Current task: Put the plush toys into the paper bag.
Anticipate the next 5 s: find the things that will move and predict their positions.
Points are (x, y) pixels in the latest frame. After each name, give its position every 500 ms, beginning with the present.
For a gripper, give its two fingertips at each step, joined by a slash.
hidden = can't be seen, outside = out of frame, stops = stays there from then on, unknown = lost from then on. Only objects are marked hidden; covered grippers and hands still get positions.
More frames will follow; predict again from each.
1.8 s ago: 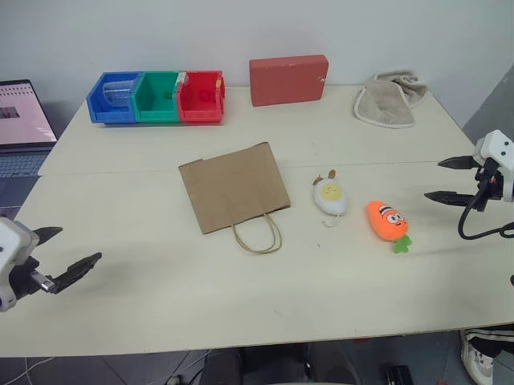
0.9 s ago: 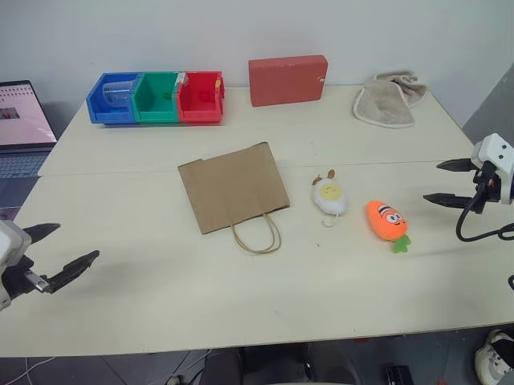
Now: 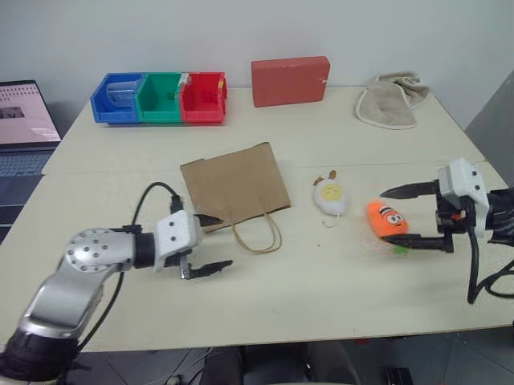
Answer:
brown paper bag: (235, 188) (243, 187) (244, 187) (253, 186) (251, 185) (247, 182) (242, 177) (246, 182) (251, 186) stops
left gripper: (224, 221)/(233, 261) (266, 229)/(268, 256) (268, 245)/(269, 249) (272, 200)/(272, 204) (273, 176)/(273, 180) (265, 133)/(265, 137) (251, 90)/(252, 94) (259, 126)/(259, 132) (271, 159)/(271, 164) (279, 165)/(279, 170) (281, 171)/(281, 176)
right gripper: (380, 195)/(380, 238) (368, 223)/(366, 268) (365, 225)/(360, 270) (302, 234)/(301, 241) (275, 215)/(274, 220) (265, 209)/(263, 212) (265, 209)/(263, 213) (272, 201)/(271, 205) (277, 201)/(276, 204) (316, 204)/(311, 219) (341, 203)/(337, 217)

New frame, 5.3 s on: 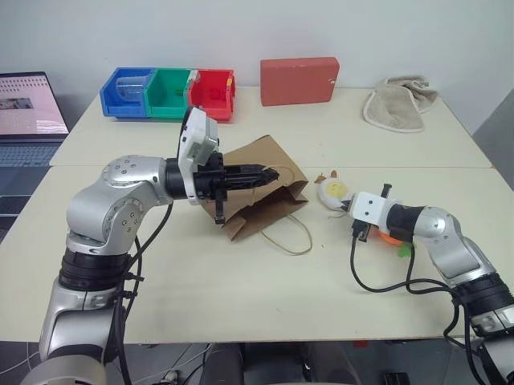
white egg plush toy: (335, 193) (325, 217) (267, 203) (246, 197) (246, 200) (248, 198) (249, 200) (248, 200) (248, 198) (247, 195) (245, 192)
orange carrot plush toy: (395, 228) (395, 228) (395, 228) (395, 228) (395, 228) (395, 228) (395, 227) (382, 225) (299, 223) (282, 203) (266, 184)
left gripper: (279, 172)/(279, 176) (272, 161)/(272, 165) (271, 157)/(271, 161) (268, 147)/(268, 152) (269, 145)/(269, 149) (274, 148)/(274, 152) (276, 156)/(276, 160) (275, 155)/(275, 159) (272, 149)/(272, 153) stops
right gripper: (341, 201)/(339, 208) (340, 215)/(340, 222) (278, 205)/(278, 211) (251, 197)/(250, 206) (254, 189)/(251, 212) (300, 187)/(299, 232) (399, 208)/(397, 242) (386, 220)/(388, 232) (308, 218)/(312, 230) (287, 205)/(289, 214) (266, 191)/(266, 197)

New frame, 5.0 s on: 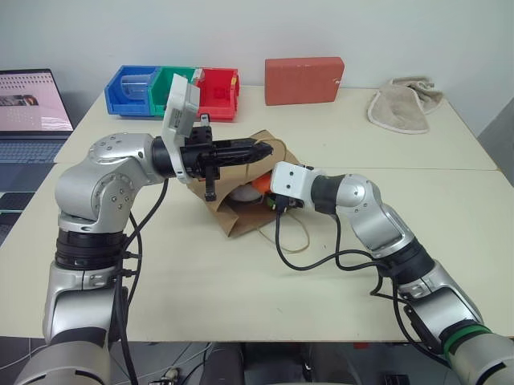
brown paper bag: (248, 183) (248, 182) (247, 183) (246, 183) (246, 183) (292, 178) (319, 180) (314, 181) (315, 181) (318, 181) (320, 181)
white egg plush toy: (245, 192) (247, 195) (247, 196) (245, 197) (244, 197) (292, 197) (333, 192) hidden hidden hidden hidden
orange carrot plush toy: (266, 184) (279, 185) (282, 188) (281, 188) (280, 188) (330, 176) (350, 166) (336, 166) stops
left gripper: (273, 147)/(273, 152) (272, 144)/(272, 149) (273, 144)/(273, 148) (272, 145)/(272, 149) (271, 145)/(271, 149) (285, 111)/(285, 115) (300, 98)/(304, 106) (268, 108)/(280, 128) (243, 133)/(260, 162) (258, 155)/(278, 182) (273, 174)/(296, 198)
right gripper: (266, 191)/(266, 197) (273, 176)/(267, 209) (301, 197)/(296, 238) (300, 212)/(288, 233) (297, 221)/(296, 224) (360, 197)/(360, 201) (387, 155)/(381, 165) (398, 132)/(381, 158) (413, 136)/(395, 174) (381, 153)/(370, 197) (354, 170)/(349, 218)

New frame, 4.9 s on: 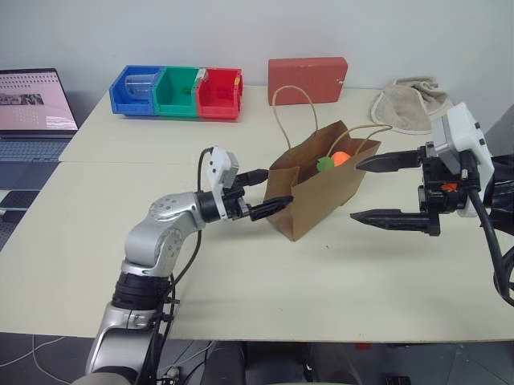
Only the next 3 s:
brown paper bag: (320, 181) (321, 182) (327, 184) (333, 195) (344, 200) stops
orange carrot plush toy: (338, 166) (338, 166) (342, 168) (351, 181) (361, 187) hidden (363, 197)
left gripper: (271, 173)/(293, 198) (283, 175)/(307, 195) (297, 183)/(305, 189) (299, 185)/(302, 188) (307, 188)/(309, 191) (293, 186)/(297, 201) (268, 177)/(273, 211)
right gripper: (355, 167)/(349, 215) (351, 183)/(347, 232) (349, 184)/(343, 232) (382, 194)/(373, 243) (401, 207)/(388, 257) (407, 207)/(392, 256) (415, 199)/(398, 245)

